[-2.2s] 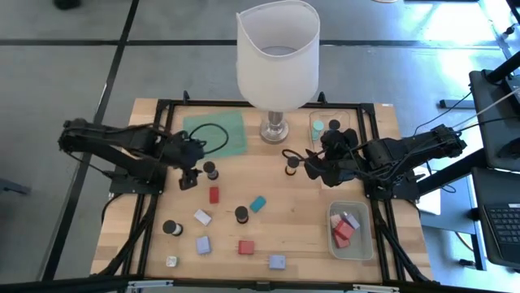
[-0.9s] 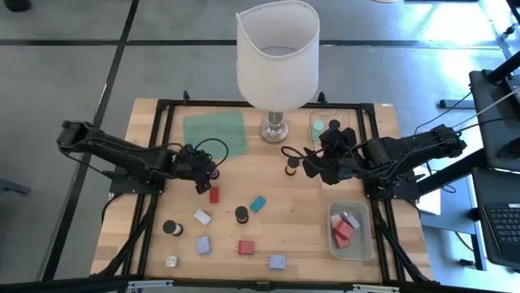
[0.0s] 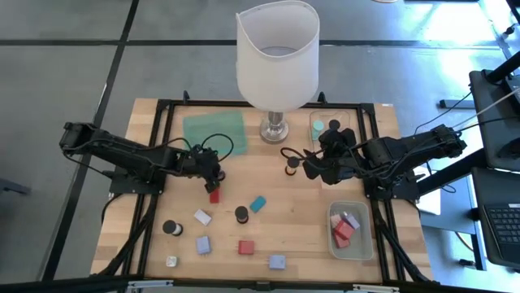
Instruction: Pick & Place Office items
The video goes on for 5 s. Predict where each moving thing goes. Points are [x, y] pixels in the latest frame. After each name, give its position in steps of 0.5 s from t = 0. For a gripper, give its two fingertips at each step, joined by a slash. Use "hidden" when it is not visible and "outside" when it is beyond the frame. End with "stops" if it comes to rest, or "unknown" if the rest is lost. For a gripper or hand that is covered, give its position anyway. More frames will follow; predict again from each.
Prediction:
purple bottle with black cap: [219, 173] [250, 166] hidden hidden hidden hidden [273, 161] stops
robot's left gripper: [218, 164]/[222, 172] [251, 157]/[255, 166] [272, 156]/[275, 166] [274, 153]/[278, 163] [275, 151]/[280, 164] [266, 161]/[268, 176] [241, 193]/[244, 208] [227, 213]/[230, 227] [226, 203]/[230, 218] [233, 205]/[235, 221] [238, 203]/[240, 220]
robot's right gripper: [304, 150]/[319, 139] [304, 151]/[319, 140] [304, 153]/[318, 141] [304, 153]/[318, 141] [304, 153]/[318, 141] [304, 154]/[318, 141] [306, 159]/[319, 145] [298, 161]/[311, 148] [291, 160]/[304, 148] stops

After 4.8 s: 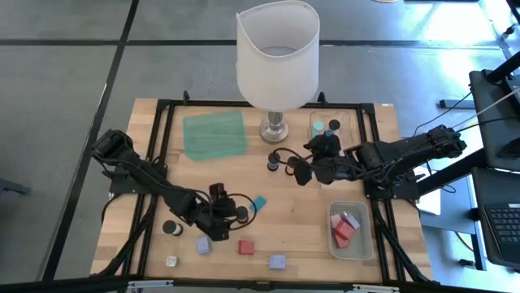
red bottle with black cap: [241, 215] [241, 215] [241, 214] [245, 207] [263, 184] [277, 182] [280, 176] [274, 174] stops
robot's left gripper: [235, 202]/[237, 218] [241, 203]/[243, 219] [243, 204]/[244, 219] [242, 198]/[243, 210] [266, 176]/[268, 188] [282, 177]/[282, 189] [280, 167]/[282, 178] [273, 166]/[277, 177] [271, 164]/[275, 174] [271, 164]/[277, 176] [254, 155]/[260, 167]

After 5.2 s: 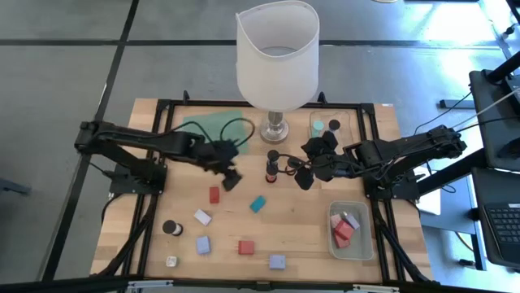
red rectangular eraser: [214, 195] [214, 195] [214, 195] hidden hidden hidden hidden hidden hidden hidden [218, 142]
robot's left gripper: [235, 166]/[242, 177] [194, 180]/[207, 188] [202, 193]/[216, 196] [206, 197]/[219, 200] [206, 194]/[220, 197] [211, 194]/[224, 197] [217, 191]/[224, 193] [221, 149]/[228, 151] [211, 128]/[219, 130] [212, 135]/[220, 138] [212, 135]/[220, 138]
robot's right gripper: [291, 162]/[301, 148] [290, 154]/[302, 141] stops

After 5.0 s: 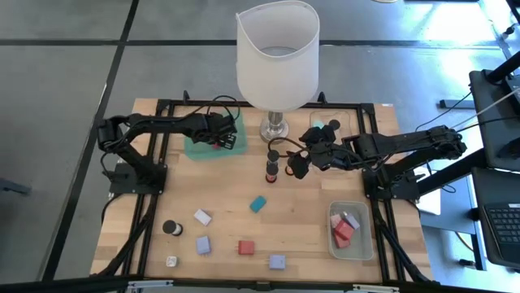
teal rectangular eraser: [258, 203] [258, 203] [258, 203] [258, 203] [258, 203] [259, 202] [259, 180] hidden hidden hidden hidden
robot's left gripper: [212, 135]/[220, 138] [223, 136]/[232, 141] [259, 176]/[262, 187] [260, 198]/[265, 210] [256, 198]/[263, 210] [258, 197]/[261, 204] [264, 181]/[269, 188] [228, 138]/[235, 142] [211, 135]/[218, 139] [204, 140]/[211, 142] [202, 139]/[211, 143]
robot's right gripper: [287, 152]/[299, 140] [287, 152]/[299, 140] [288, 154]/[299, 141] [287, 160]/[297, 145] [288, 162]/[297, 146] [288, 162]/[297, 146] [288, 163]/[297, 147] [288, 161]/[296, 145] [288, 154]/[298, 139] [288, 147]/[300, 133] [288, 142]/[301, 129]

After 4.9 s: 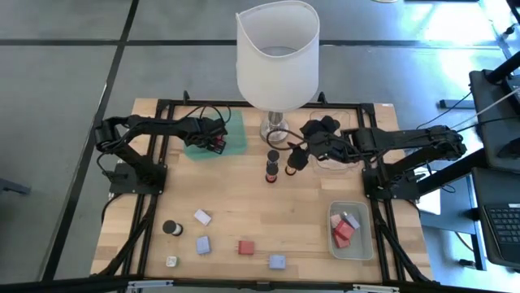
robot's left gripper: [202, 139]/[210, 143] [204, 132]/[213, 137] [211, 112]/[219, 115] [209, 113]/[217, 116] stops
robot's right gripper: [288, 143]/[300, 130] [287, 149]/[298, 135] [285, 149]/[298, 138] [280, 159]/[293, 149] [281, 162]/[294, 153] [283, 163]/[296, 154] [284, 168]/[296, 158] [287, 166]/[296, 159] [292, 154]/[302, 147] [322, 132]/[334, 127] [322, 144]/[333, 140]

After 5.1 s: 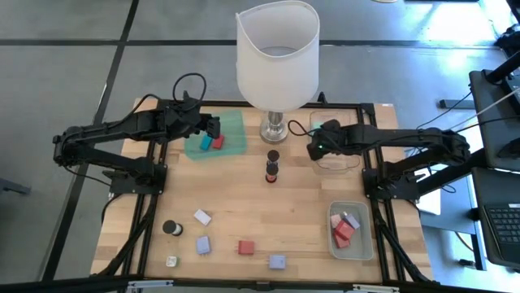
robot's right gripper: [320, 144]/[330, 140] [319, 143]/[329, 139] [317, 142]/[327, 138] [316, 143]/[326, 139] [315, 143]/[327, 138] [310, 136]/[323, 129] [280, 150]/[288, 138] [269, 158]/[283, 149] stops

